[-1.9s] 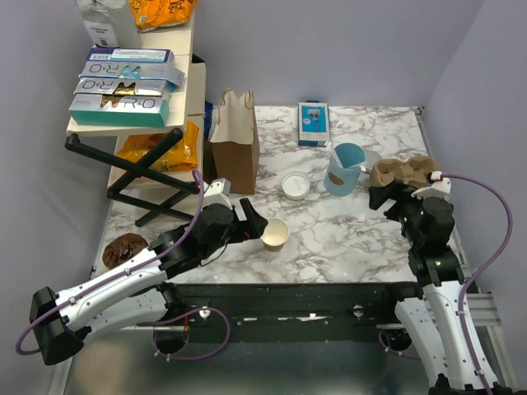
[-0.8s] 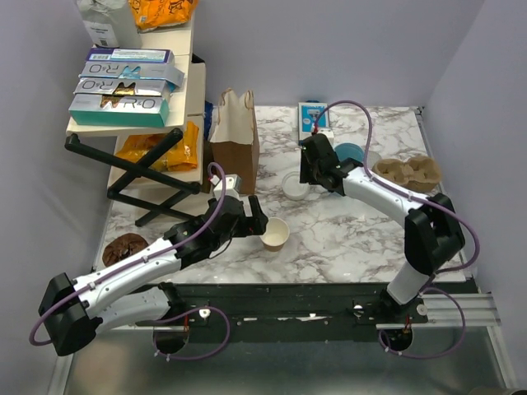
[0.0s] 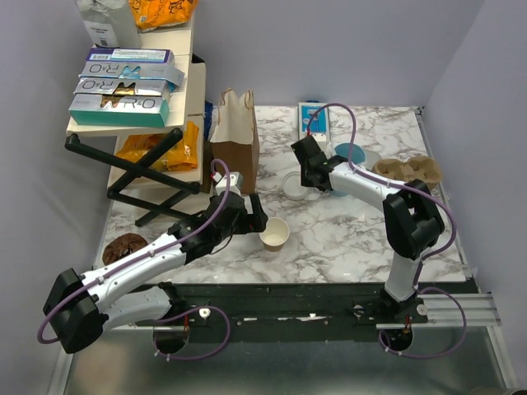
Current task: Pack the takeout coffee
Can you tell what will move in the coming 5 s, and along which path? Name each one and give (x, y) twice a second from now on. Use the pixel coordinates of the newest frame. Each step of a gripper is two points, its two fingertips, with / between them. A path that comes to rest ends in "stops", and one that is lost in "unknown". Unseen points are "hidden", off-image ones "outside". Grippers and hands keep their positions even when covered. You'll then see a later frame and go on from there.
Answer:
white cup lid: (295, 186) (295, 186) (296, 184) (296, 183) (294, 184) (293, 184) (291, 186) (280, 189) (273, 191) (272, 192) (274, 196)
robot's left gripper: (241, 217)/(266, 217) (244, 218)/(269, 218) (246, 219)/(271, 220) (244, 213)/(269, 211) (254, 193)/(278, 189) (264, 186)/(284, 182) (267, 187)/(284, 183) (263, 194)/(281, 189) (257, 195)/(276, 190) (254, 197)/(273, 192) (248, 199)/(270, 194)
robot's right gripper: (308, 181)/(313, 181) (310, 181)/(311, 181) (310, 181)/(310, 181) (310, 177)/(310, 177) (309, 180)/(309, 180) (306, 180)/(306, 180) (304, 178)/(304, 178) (287, 177)/(294, 176) (279, 182)/(289, 181) (282, 186)/(284, 186) (285, 185)/(285, 185)

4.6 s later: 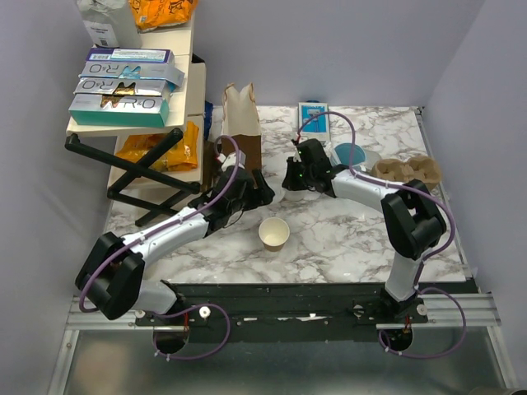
white cup lid: (272, 192) (274, 197) (277, 203) (277, 212) (273, 221) (262, 218) (261, 219) (268, 222) (275, 226) (277, 236) (278, 236)
robot's left gripper: (253, 197)/(273, 192) (247, 199)/(269, 194) (256, 206)/(273, 202) (268, 205)/(271, 204) (265, 218)/(265, 218) (253, 216)/(253, 216) (252, 219)/(252, 219) (246, 220)/(264, 203) (233, 215)/(253, 207) (245, 225)/(263, 217) (249, 227)/(267, 220)
robot's right gripper: (283, 186)/(284, 186) (286, 180)/(286, 180) (290, 194)/(290, 194) (287, 204)/(287, 204) (280, 225)/(290, 203) (267, 250)/(271, 221) (262, 228)/(264, 219) (265, 228)/(266, 225) (277, 227)/(278, 226) (277, 232)/(279, 231) (279, 230)/(284, 230)

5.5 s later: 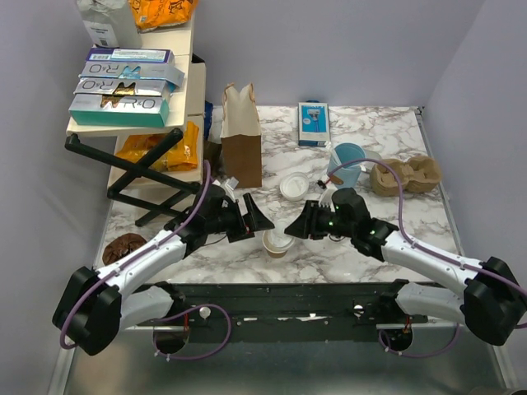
paper coffee cup: (277, 241) (277, 241) (277, 241) (277, 241) (276, 240) (276, 237) (275, 233) (276, 231) stops
white cup lid: (278, 238) (278, 238) (277, 238) (277, 239) (276, 237) (276, 234) (275, 230) (276, 227) stops
robot's left gripper: (256, 233)/(273, 225) (262, 241)/(280, 232) (262, 241)/(278, 233) (264, 240)/(274, 235) (263, 240)/(272, 236) (265, 237)/(270, 234) (262, 234)/(270, 230) (255, 226)/(275, 219) (253, 225)/(273, 216) (264, 220)/(272, 215) (266, 223)/(272, 219)
robot's right gripper: (286, 230)/(293, 230) (286, 235)/(295, 235) (284, 238)/(296, 237) (281, 239)/(293, 238) (279, 238)/(291, 237) (280, 234)/(289, 234) (280, 229)/(288, 231) (279, 219)/(295, 220) (278, 218)/(293, 221) (279, 216)/(286, 217) (281, 217)/(287, 218)

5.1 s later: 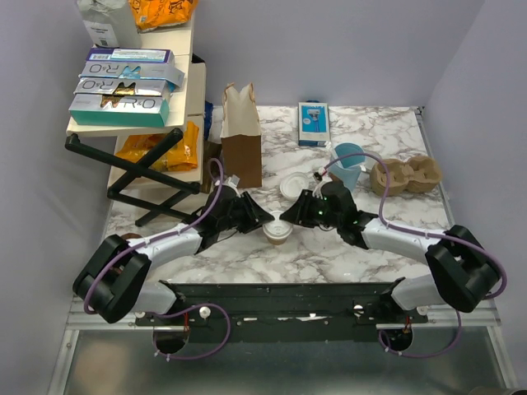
paper coffee cup: (278, 228) (283, 238) stops
white cup lid: (278, 225) (283, 235) stops
cardboard cup carrier: (405, 174) (405, 174) (405, 174) (405, 174) (405, 174) (405, 174) (405, 174) (406, 173) (409, 169) (412, 171) (400, 190)
robot's left gripper: (267, 224)/(273, 220) (268, 242)/(287, 235) (263, 233)/(283, 228) (248, 224)/(270, 221) (251, 227)/(274, 227) stops
robot's right gripper: (282, 217)/(287, 218) (287, 225)/(296, 226) (295, 213)/(317, 214) (359, 184)/(385, 195) (392, 160)/(413, 171) (380, 168)/(391, 172) (376, 174)/(385, 177) (379, 175)/(382, 176) (383, 170)/(384, 170) (406, 153)/(407, 153) (374, 191)/(374, 191)

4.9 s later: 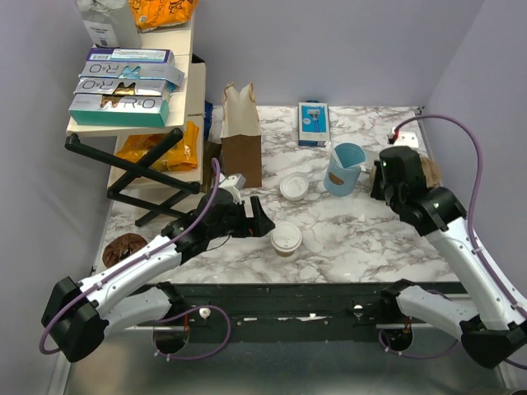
paper coffee cup: (286, 239) (286, 239) (286, 239) (286, 239) (286, 239) (286, 239) (286, 239) (286, 239) (286, 239) (286, 239) (295, 226)
white cup lid: (286, 236) (286, 236) (286, 236) (286, 236) (286, 236) (286, 236) (286, 236) (286, 236) (286, 236) (286, 235) (295, 223)
cardboard cup carrier: (404, 184) (368, 229) (339, 239) stops
brown paper bag: (241, 137) (241, 137) (241, 137) (241, 137) (241, 137) (241, 137) (243, 139) (242, 168) (237, 183) (238, 189) (238, 189)
robot's left gripper: (251, 224)/(274, 225) (244, 229)/(266, 228) (240, 230)/(263, 229) (234, 230)/(258, 227) (238, 153)/(267, 152) (249, 122)/(276, 120) (259, 128)/(259, 128) (250, 164)/(250, 164) (244, 181)/(244, 181) (243, 191)/(243, 191) (243, 191)/(243, 191)
robot's right gripper: (378, 182)/(378, 182) (343, 234)/(343, 234) (311, 241)/(322, 240) (300, 219)/(327, 213) (304, 211)/(331, 204) (296, 230)/(320, 220) (297, 236)/(320, 226) (289, 241)/(311, 235) (289, 230)/(308, 232) (289, 235)/(302, 236) (296, 227)/(304, 229)

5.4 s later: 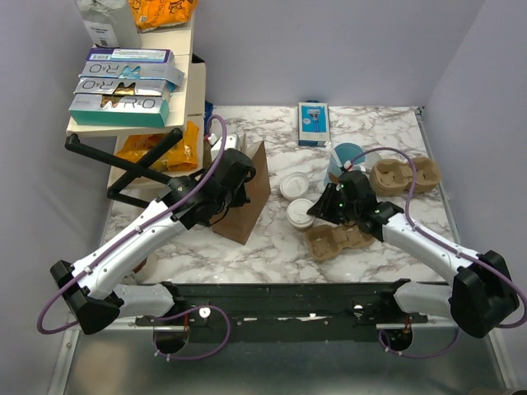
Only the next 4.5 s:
paper coffee cup: (301, 216) (322, 203) (327, 202) (328, 202) (328, 202) (328, 202) (328, 202) (328, 202) hidden (328, 202)
white cup lid: (301, 212) (323, 199) (328, 197) (329, 197) (329, 197) (329, 197) (329, 197) hidden hidden hidden
brown paper bag: (238, 190) (241, 191) (245, 198) (252, 206) (249, 213) (249, 213) (249, 213) (246, 212) (247, 212) (258, 220)
robot's left gripper: (244, 192)/(244, 192) (246, 195)/(246, 195) (252, 202)/(252, 202) (255, 224)/(274, 222) (238, 204)/(271, 203) (200, 175)/(232, 170) (225, 167)/(253, 166) (241, 168)/(245, 168) (241, 170)/(241, 170) (233, 189)/(233, 189)
robot's right gripper: (311, 211)/(317, 214) (330, 197)/(339, 203) (334, 190)/(355, 203) (340, 198)/(362, 207) (339, 203)/(362, 207) (329, 206)/(350, 201) (284, 186)/(301, 171) (250, 186)/(277, 176) (251, 179)/(272, 173) (297, 185)/(297, 185)

